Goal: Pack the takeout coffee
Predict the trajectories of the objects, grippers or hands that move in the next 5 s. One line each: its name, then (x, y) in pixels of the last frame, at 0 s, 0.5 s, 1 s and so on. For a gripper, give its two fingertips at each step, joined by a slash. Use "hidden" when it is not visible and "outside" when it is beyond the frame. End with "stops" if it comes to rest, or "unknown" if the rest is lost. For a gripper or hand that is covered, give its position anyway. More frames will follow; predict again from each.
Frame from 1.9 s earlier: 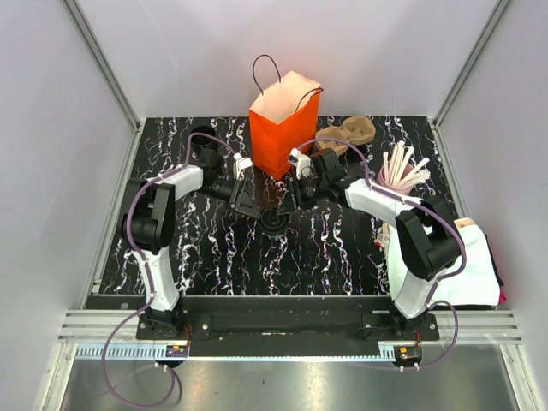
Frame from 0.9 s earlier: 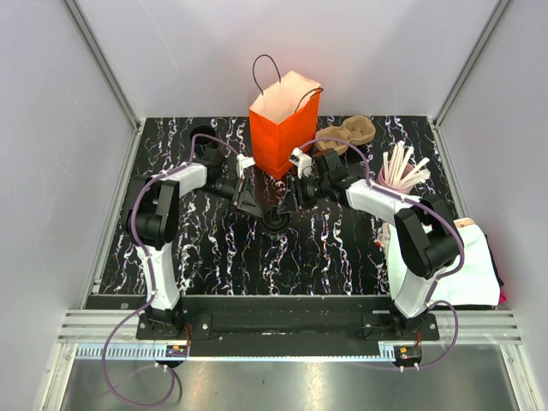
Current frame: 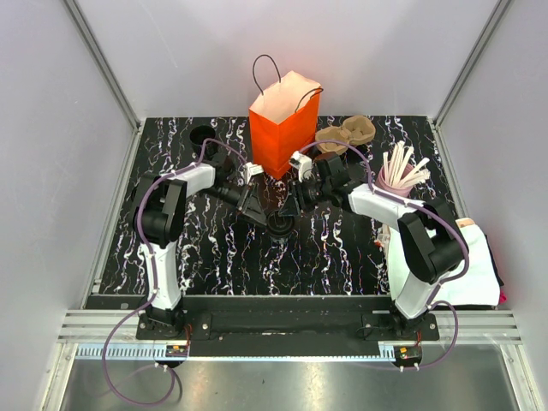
black lidded coffee cup: (280, 226) (282, 225) (279, 228) (277, 230) (277, 231) (278, 231) (280, 230) (281, 231) (285, 233) (332, 243) (365, 243)
robot's left gripper: (265, 225)/(268, 223) (267, 219)/(271, 219) (271, 210)/(274, 210) (277, 208)/(279, 208) (266, 216)/(267, 216) (265, 223)/(267, 221) (268, 222)/(270, 219) (269, 223)/(270, 221) (271, 226)/(271, 226) (272, 232)/(273, 231) (266, 225)/(276, 223)
robot's right gripper: (280, 214)/(285, 211) (283, 212)/(287, 210) (282, 214)/(286, 211) (278, 216)/(282, 214) (278, 217)/(282, 214) (278, 218)/(282, 214) (280, 217)/(284, 214) (281, 217)/(285, 214) (280, 216)/(284, 212) (288, 227)/(288, 227) (291, 207)/(299, 198)

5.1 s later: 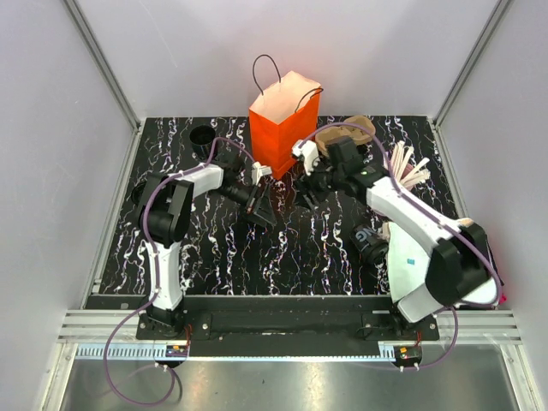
black lidded coffee cup: (369, 243) (364, 251) (367, 258) (367, 255) (367, 253) (370, 253) (370, 252) (371, 253) (346, 246) (331, 237) (334, 237)
robot's left gripper: (266, 225)/(276, 223) (266, 219)/(276, 222) (285, 199)/(292, 209) (280, 214)/(287, 223) (269, 211)/(277, 218) (265, 211)/(273, 217) (264, 211)/(271, 217) (264, 210)/(271, 216) (260, 207)/(267, 211) (252, 209)/(257, 212) (252, 207)/(256, 211)
robot's right gripper: (295, 203)/(304, 190) (345, 243)/(352, 219) (367, 266)/(372, 238) (372, 248)/(376, 224) (374, 251)/(375, 232) (368, 256)/(368, 244) (366, 250)/(366, 245) (365, 249)/(365, 249) (343, 240)/(343, 240) (312, 217)/(312, 217) (321, 205)/(322, 205)

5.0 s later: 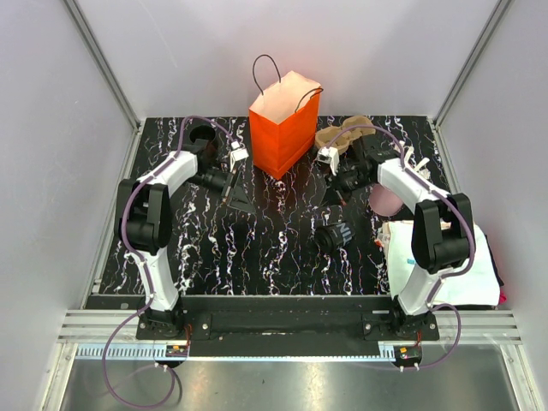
black lidded coffee cup: (334, 236) (336, 241) (329, 231) (322, 224) (319, 223) (320, 231) (321, 236) (313, 228) (305, 219) (301, 213) (301, 213)
robot's left gripper: (252, 207)/(256, 211) (251, 208)/(256, 212) (251, 208)/(256, 212) (251, 208)/(256, 212) (255, 211)/(261, 216) (255, 211)/(261, 216) (254, 212)/(260, 216) (258, 210)/(262, 215) (272, 197)/(276, 207) (282, 200)/(286, 208) (284, 201)/(286, 205)
robot's right gripper: (320, 206)/(320, 206) (325, 219)/(330, 213) (328, 237)/(334, 231) (321, 227)/(328, 222) (327, 233)/(335, 207) (327, 242)/(327, 216) (321, 247)/(319, 226) (313, 241)/(313, 223) (298, 225)/(300, 208) stops

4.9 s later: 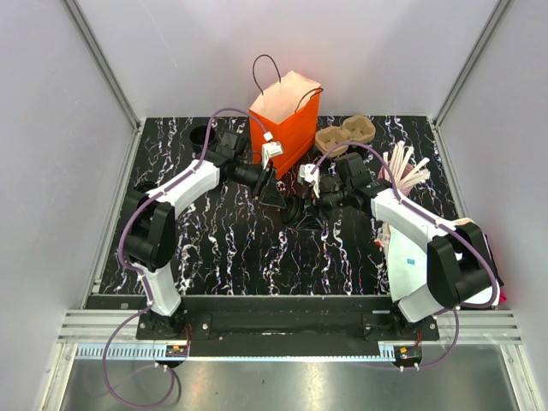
black lidded coffee cup: (301, 213) (301, 213) (300, 215) (286, 216) (264, 223) (267, 228) (276, 230) (277, 230) (277, 230) (277, 230) (272, 222)
robot's left gripper: (284, 200)/(286, 205) (286, 203)/(287, 204) (285, 205)/(285, 205) (271, 205)/(271, 205) (251, 212)/(251, 212) (254, 213)/(257, 216) (259, 195)/(272, 210) (237, 191)/(256, 205) (246, 198)/(263, 210) (248, 202)/(264, 214) (248, 209)/(264, 220)
robot's right gripper: (297, 226)/(299, 210) (297, 227)/(299, 210) (297, 229)/(300, 206) (303, 223)/(307, 199) (313, 216)/(321, 192) (318, 216)/(327, 191) (318, 216)/(328, 190) (308, 212)/(313, 199) (284, 234)/(284, 228) (281, 246)/(281, 242) (282, 240)/(282, 237)

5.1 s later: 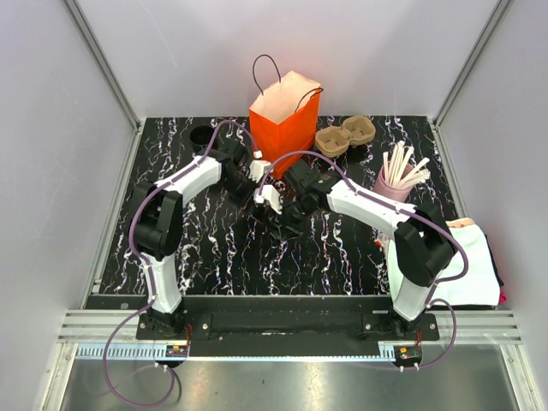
black lidded coffee cup: (271, 221) (269, 216) (275, 220) (277, 219) (283, 215) (294, 210) stops
robot's left gripper: (247, 211)/(263, 221) (245, 207)/(262, 218) (248, 195)/(267, 203) (259, 198)/(277, 206) (259, 209)/(277, 217) (272, 214)/(287, 224) (283, 215)/(295, 224) (249, 186)/(261, 196) (233, 193)/(246, 201) stops
robot's right gripper: (282, 239)/(282, 236) (285, 233)/(285, 229) (284, 238)/(284, 235) (283, 240)/(284, 237) (292, 227)/(293, 224) (310, 214)/(311, 212) (316, 203)/(319, 198) (286, 198)/(295, 189) (281, 198)/(287, 194) (284, 200)/(290, 197) (287, 204)/(291, 201)

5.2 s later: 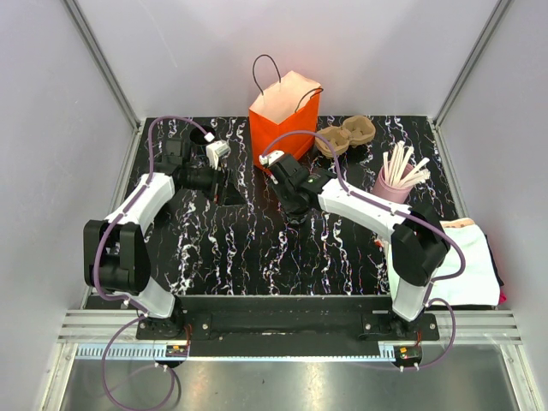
black lidded coffee cup: (296, 210) (296, 210) (302, 205) (313, 208) (313, 204) (313, 202) (313, 202) (313, 202) (313, 202) (314, 200) (315, 196)
robot's right gripper: (287, 204)/(291, 201) (287, 204)/(290, 202) (286, 203)/(286, 203) (289, 201)/(289, 201) (312, 187)/(322, 176) (318, 211)/(319, 191) (318, 202)/(318, 188) (318, 203)/(317, 192) (318, 202)/(317, 196) stops

